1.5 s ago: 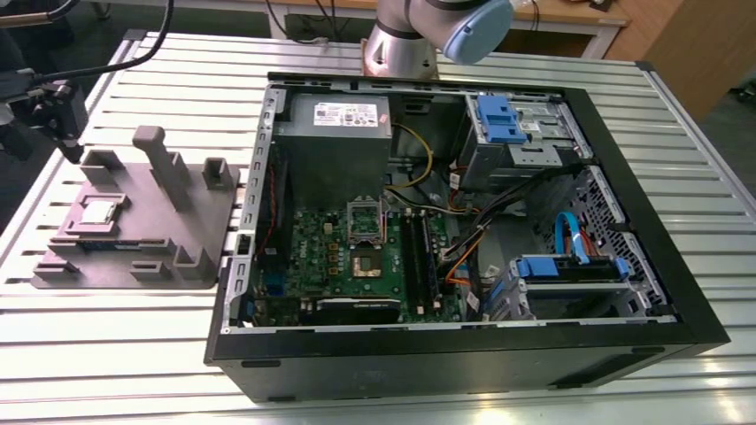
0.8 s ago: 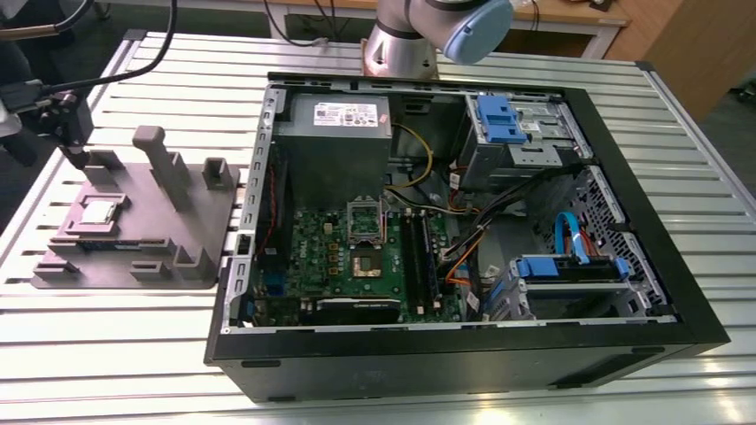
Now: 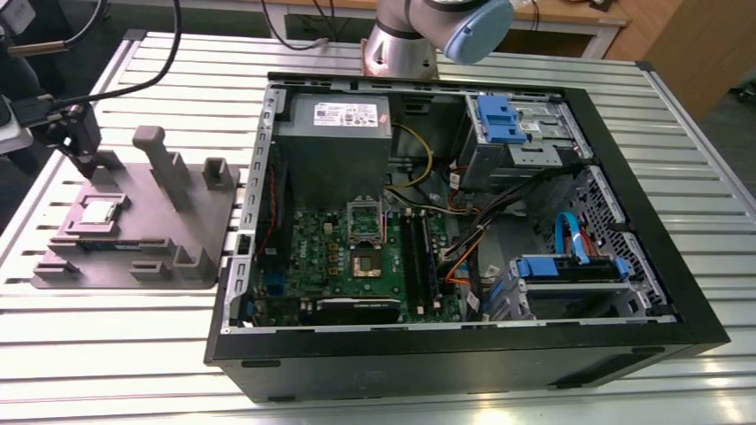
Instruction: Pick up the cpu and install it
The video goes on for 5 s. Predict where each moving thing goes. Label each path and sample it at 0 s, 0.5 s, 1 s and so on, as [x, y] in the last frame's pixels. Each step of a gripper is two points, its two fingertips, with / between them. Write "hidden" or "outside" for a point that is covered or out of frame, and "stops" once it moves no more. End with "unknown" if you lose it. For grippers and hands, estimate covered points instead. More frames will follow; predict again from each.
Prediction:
gripper: [94, 178]/[44, 177] [97, 183]/[48, 182] [101, 187]/[53, 187] [104, 191]/[56, 191] [104, 191]/[57, 191] [104, 191]/[57, 191] [105, 192]/[57, 192] [109, 197]/[62, 197] [114, 201]/[67, 201] [117, 205]/[71, 205] [119, 208]/[74, 207]

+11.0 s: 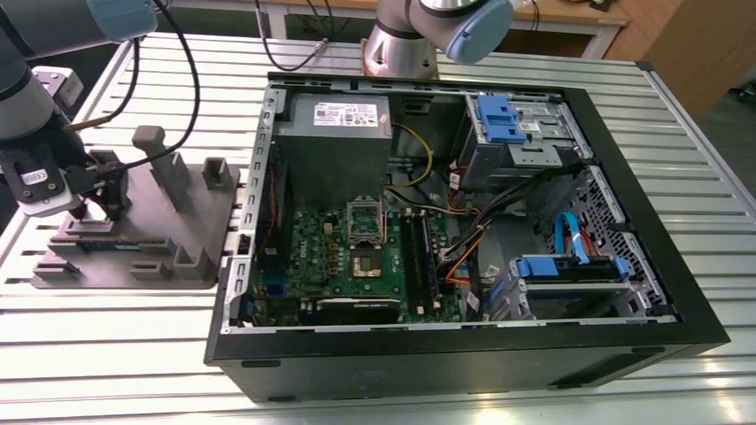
silver square CPU: [97, 211] [95, 209] [92, 206] [90, 203] [87, 201] [85, 198] [82, 195] stops
gripper: [121, 220]/[89, 219] [120, 220]/[90, 219] [118, 218]/[89, 217] [113, 213]/[84, 212] [109, 207]/[78, 206] [108, 206]/[77, 205] stops

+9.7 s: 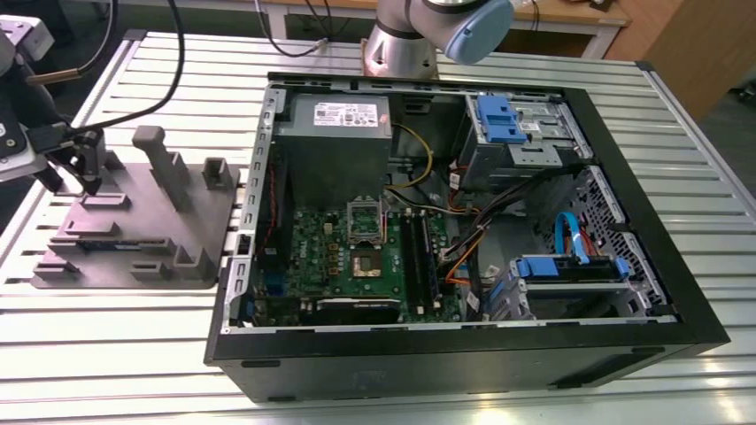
silver square CPU: [72, 184] [71, 183] [70, 181] [69, 180] [68, 179] [66, 177] [65, 176] [64, 175] stops
gripper: [98, 194]/[67, 193] [97, 193]/[66, 192] [96, 192]/[65, 191] [95, 191]/[64, 190] [94, 190]/[63, 188] [93, 188]/[61, 187] [92, 187]/[60, 186] stops

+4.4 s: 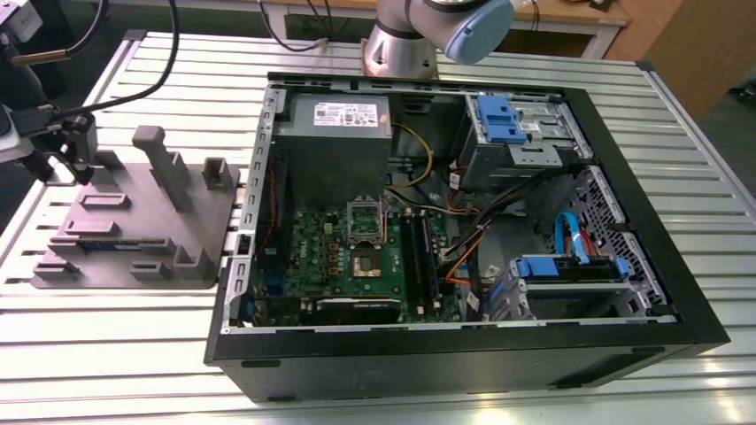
silver square CPU: [63, 174] [61, 172] [59, 170] [55, 166] [51, 161] [47, 157] [41, 150] [35, 145] [30, 138] [23, 131] [17, 124]
gripper: [90, 184]/[57, 183] [89, 183]/[56, 182] [88, 181]/[55, 180] [84, 177]/[51, 176] [80, 172]/[46, 170] [75, 166]/[41, 165] [71, 161]/[36, 159] [66, 156]/[31, 154] [62, 150]/[25, 148] [56, 143]/[19, 141] [51, 137]/[14, 135]

